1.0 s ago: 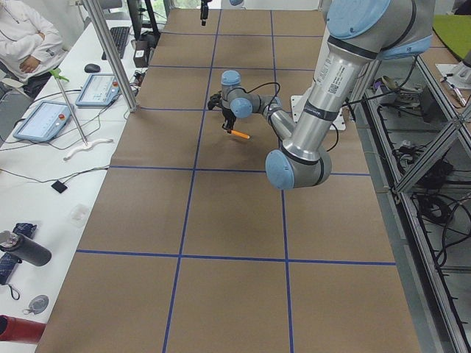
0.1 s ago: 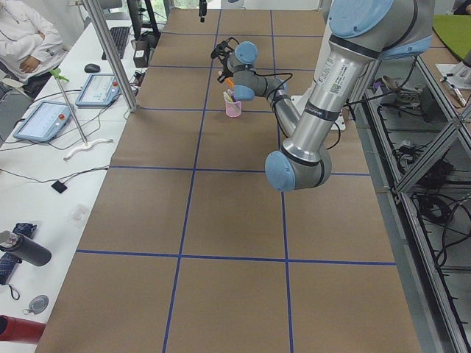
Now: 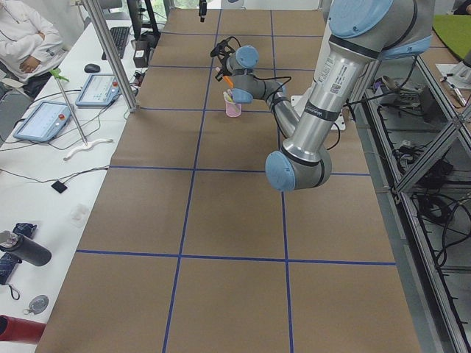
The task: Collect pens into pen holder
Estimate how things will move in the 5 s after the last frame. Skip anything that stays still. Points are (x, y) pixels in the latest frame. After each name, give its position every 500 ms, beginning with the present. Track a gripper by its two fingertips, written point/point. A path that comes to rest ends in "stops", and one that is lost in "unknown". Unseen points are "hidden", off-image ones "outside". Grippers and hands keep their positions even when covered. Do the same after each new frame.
orange pen: (229, 82) hidden hidden hidden (233, 104) hidden hidden hidden hidden (233, 104) (233, 104)
robot's left gripper: (219, 74)/(221, 72) (212, 79)/(214, 77) (216, 82)/(218, 80) (222, 84)/(224, 82) (222, 86)/(227, 82) (218, 97)/(231, 85) (207, 113)/(219, 100) (197, 137)/(209, 125) (184, 175)/(200, 159) (186, 230)/(200, 207) (200, 265)/(209, 238)
robot's right gripper: (202, 23)/(200, 18) (202, 23)/(201, 17) (202, 22)/(201, 17) (202, 22)/(201, 17) (202, 22)/(201, 17) (201, 19)/(200, 14) (206, 11)/(203, 6) (222, 9)/(220, 3) (232, 9)/(230, 3) stops

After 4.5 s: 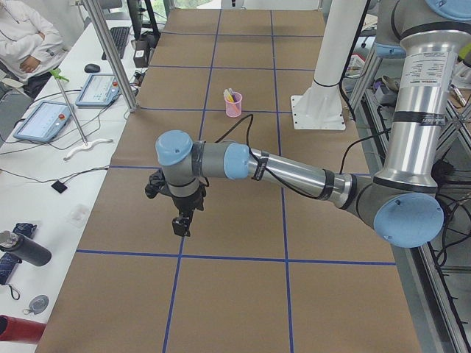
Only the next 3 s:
robot's left gripper: (187, 234)/(200, 210) (202, 267)/(210, 239) (211, 280)/(218, 251) (214, 283)/(221, 254) stops

